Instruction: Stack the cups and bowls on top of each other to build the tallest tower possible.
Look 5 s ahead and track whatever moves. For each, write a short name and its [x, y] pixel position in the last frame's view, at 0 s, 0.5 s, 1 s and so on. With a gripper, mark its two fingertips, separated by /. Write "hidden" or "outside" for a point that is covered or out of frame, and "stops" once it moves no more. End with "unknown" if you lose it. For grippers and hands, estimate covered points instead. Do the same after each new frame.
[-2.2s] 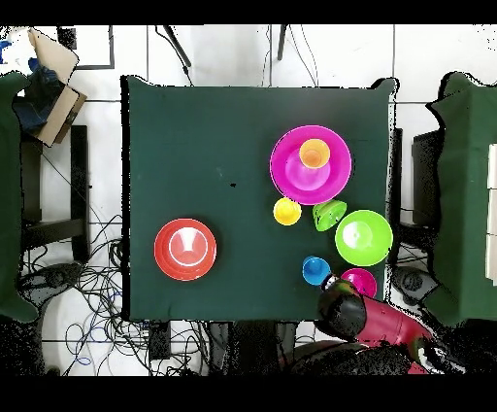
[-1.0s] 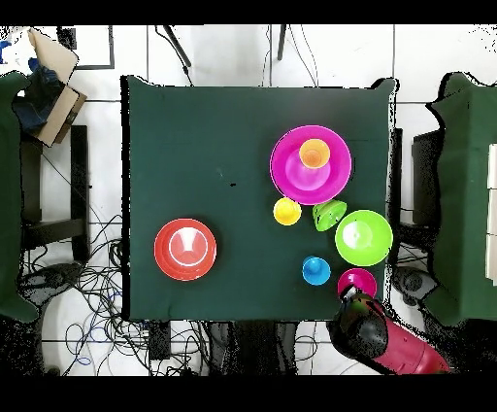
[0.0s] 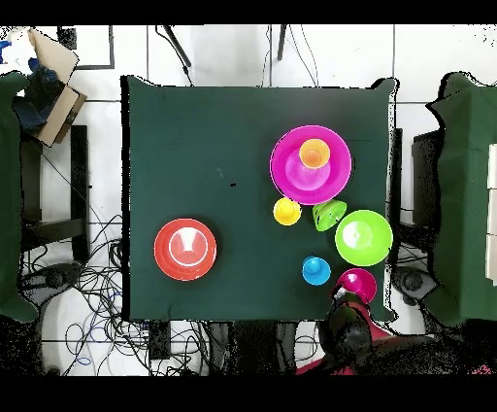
small pink bowl: [357, 286] [348, 288] stops
blue cup: [316, 271] [316, 271] [316, 271] [316, 271] [316, 271] [316, 271] [316, 271] [316, 271] [311, 270] [300, 267] [292, 261]
gripper: [343, 283]/[354, 292] [334, 285]/[345, 294] [333, 286]/[343, 295] [334, 288]/[345, 297] [344, 293]/[356, 302] [353, 298]/[365, 308] [353, 290]/[365, 299] [344, 278]/[357, 286] [330, 272]/[343, 279] [316, 268]/[330, 274] [320, 279]/[334, 284]

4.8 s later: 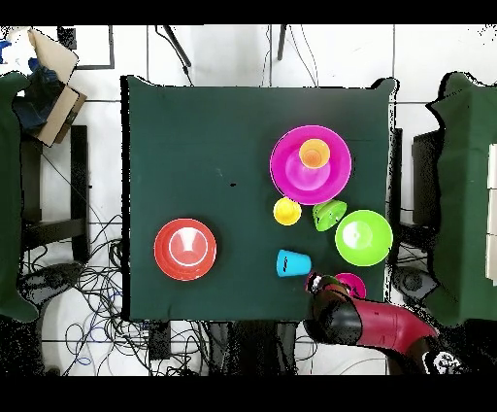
small pink bowl: [346, 291] [346, 291] [346, 291] [346, 291] [346, 291] [346, 291] [346, 291] [349, 292] [355, 292] [358, 282] [352, 254]
blue cup: [294, 264] [289, 258] [289, 254] stops
gripper: [317, 272]/[331, 278] [324, 284]/[338, 290] [326, 289]/[340, 295] [321, 285]/[335, 290] [315, 285]/[329, 290] [316, 283]/[329, 287] [315, 282]/[328, 285] [327, 283]/[329, 284] [338, 287]/[338, 287] [338, 273]/[338, 273] [327, 244]/[327, 244]

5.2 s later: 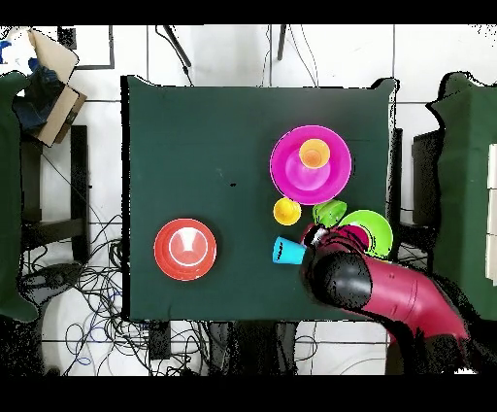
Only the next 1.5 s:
small pink bowl: [349, 243] [356, 206] hidden hidden
gripper: [330, 230]/[330, 230] [345, 196]/[345, 196] [362, 160]/[362, 160] [346, 156]/[346, 156]

